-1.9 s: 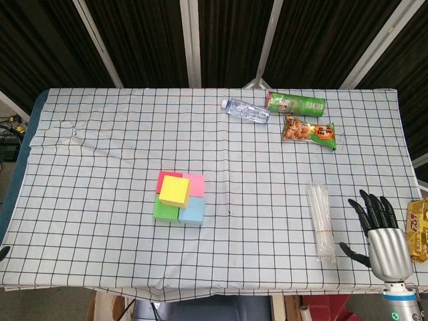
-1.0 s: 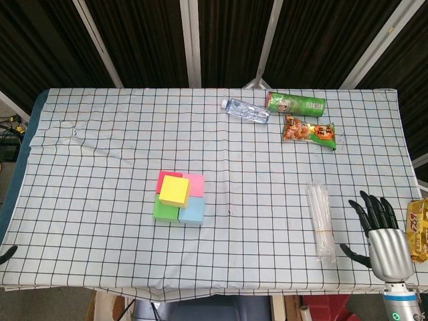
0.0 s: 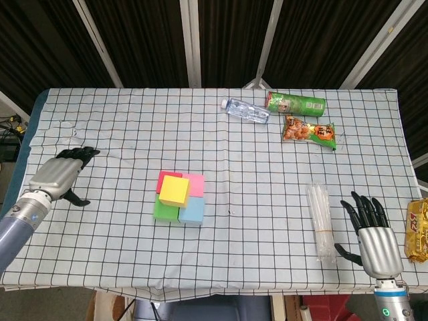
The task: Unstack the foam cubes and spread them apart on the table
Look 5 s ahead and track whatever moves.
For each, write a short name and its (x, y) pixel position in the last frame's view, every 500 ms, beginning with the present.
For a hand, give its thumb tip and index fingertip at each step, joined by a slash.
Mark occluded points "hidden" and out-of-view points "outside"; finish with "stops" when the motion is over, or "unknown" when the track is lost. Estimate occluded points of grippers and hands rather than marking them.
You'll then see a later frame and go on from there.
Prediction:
yellow foam cube: (175, 191) (175, 191) (175, 191) (174, 188) (165, 175) (132, 161) (119, 143) (120, 134) stops
green foam cube: (167, 208) (167, 208) (167, 208) (167, 208) (167, 208) (167, 208) (167, 208) (167, 208) (167, 208) (168, 208) (178, 210)
light blue foam cube: (191, 211) (191, 211) (191, 211) (191, 211) (191, 211) (191, 211) (191, 211) (191, 211) (191, 211) (193, 211) (202, 215)
left robot hand: (89, 202)/(100, 152) (128, 206)/(141, 159) (157, 208)/(173, 162) (167, 202)/(180, 167) (157, 189)/(168, 158) (122, 174)/(131, 136) (121, 178)/(132, 135) (112, 204)/(126, 159) (104, 230)/(123, 187) (124, 239)/(145, 199) (146, 239)/(167, 200)

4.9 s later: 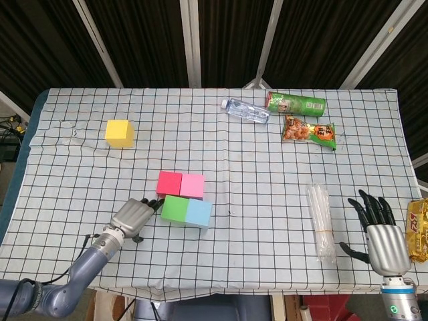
red foam cube: (169, 185) (169, 185) (171, 184) (172, 183) (172, 183) (172, 183) (172, 183) (160, 178) (135, 183) (128, 188) (128, 189)
green foam cube: (175, 209) (193, 212) stops
light blue foam cube: (199, 214) (215, 221) stops
left robot hand: (142, 239)/(164, 200) (163, 237)/(182, 200) (170, 218)/(186, 176) (173, 199)/(185, 152) (165, 193)/(173, 148) (168, 195)/(177, 154) (171, 196)/(179, 163) (161, 192)/(168, 163) (132, 196)/(144, 158) (121, 208)/(137, 165) (150, 214)/(174, 173)

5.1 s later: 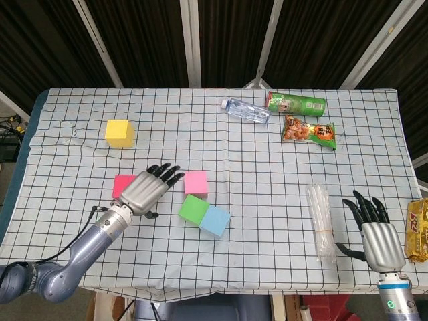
green foam cube: (193, 211) (193, 211) (193, 211) (193, 211) (194, 215) (190, 212) (177, 199) (155, 199) (162, 210) stops
left robot hand: (158, 215)/(183, 174) (177, 226)/(207, 191) (185, 226)/(215, 192) (187, 226)/(216, 192) (190, 228)/(220, 193) (188, 226)/(217, 189) (173, 212)/(201, 173) (148, 214)/(173, 171) (137, 233)/(164, 192) (115, 225)/(138, 179) (52, 249)/(50, 199)

